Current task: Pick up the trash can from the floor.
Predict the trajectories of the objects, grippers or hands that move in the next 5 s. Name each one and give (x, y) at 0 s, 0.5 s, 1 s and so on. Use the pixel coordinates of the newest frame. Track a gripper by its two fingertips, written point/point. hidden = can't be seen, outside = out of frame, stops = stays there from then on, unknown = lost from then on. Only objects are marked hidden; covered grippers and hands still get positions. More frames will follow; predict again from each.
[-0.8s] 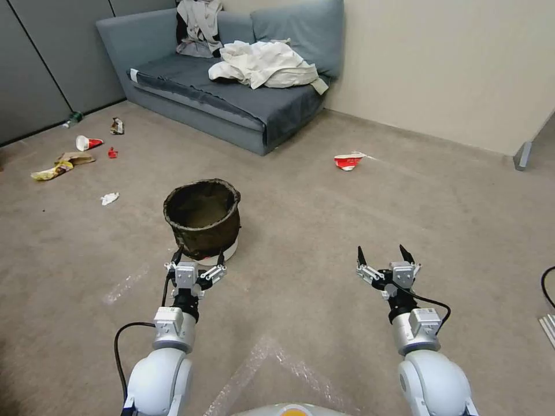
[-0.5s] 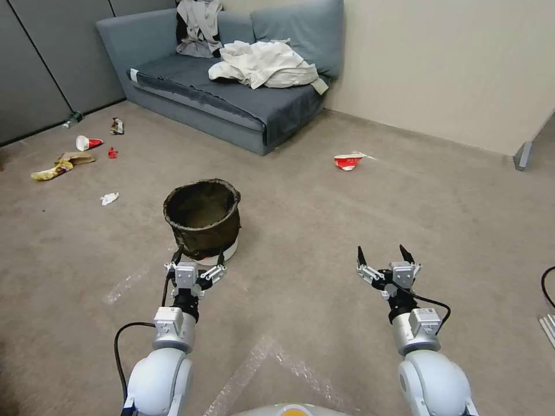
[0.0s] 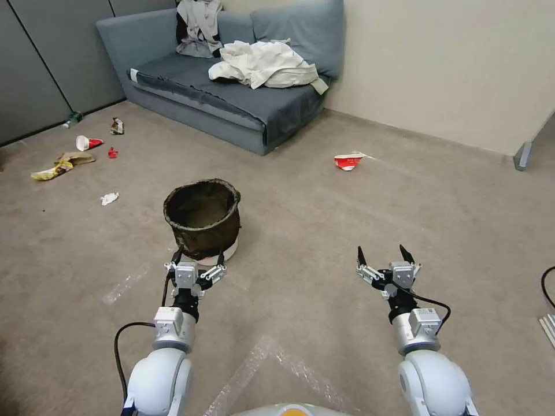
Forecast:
trash can with black liner: (203, 222) (203, 222) (203, 222) (203, 222) (203, 222) (203, 222) (208, 221) (228, 217) (241, 216) (249, 217) (247, 228)
robot's left gripper: (184, 246)/(223, 247) (184, 246)/(223, 247) (184, 246)/(223, 248) (130, 231)/(182, 233) (100, 229)/(162, 230) (106, 234)/(165, 235) (109, 236)/(167, 237) (109, 237)/(168, 239) (104, 235)/(164, 236) (103, 233)/(163, 233) (100, 232)/(161, 233)
robot's right gripper: (401, 243)/(360, 244) (401, 243)/(360, 244) (401, 243)/(360, 244) (427, 227)/(376, 226) (429, 230)/(375, 229) (423, 235)/(371, 233) (425, 235)/(373, 232) (427, 237)/(375, 233) (429, 237)/(376, 233) (429, 236)/(377, 232) (433, 236)/(380, 231)

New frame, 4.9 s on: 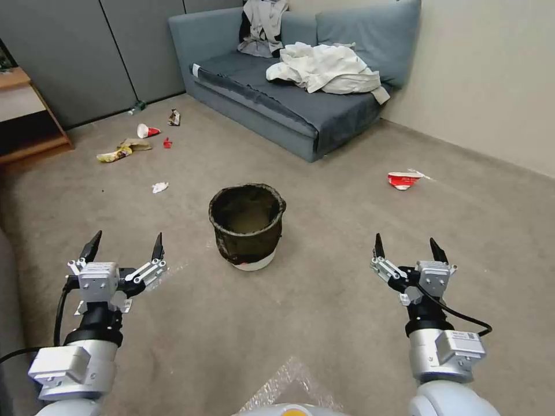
trash can with black liner: (247, 226) (245, 237) (244, 249) (241, 265) (239, 280) (239, 280) (239, 280) (239, 280) (240, 280) (242, 280) (241, 275)
robot's left gripper: (101, 232)/(162, 233) (100, 232)/(161, 232) (100, 232)/(161, 233) (101, 233)/(161, 234) (115, 235)/(168, 233) (147, 247)/(189, 247) (183, 255)/(218, 254) (185, 264)/(219, 262) (191, 266)/(214, 264) (204, 266)/(207, 266) (204, 259)/(204, 259)
robot's right gripper: (432, 236)/(379, 231) (434, 236)/(381, 231) (434, 236)/(380, 231) (432, 237)/(379, 232) (429, 237)/(376, 232) (418, 239)/(368, 235) (410, 242)/(361, 239) stops

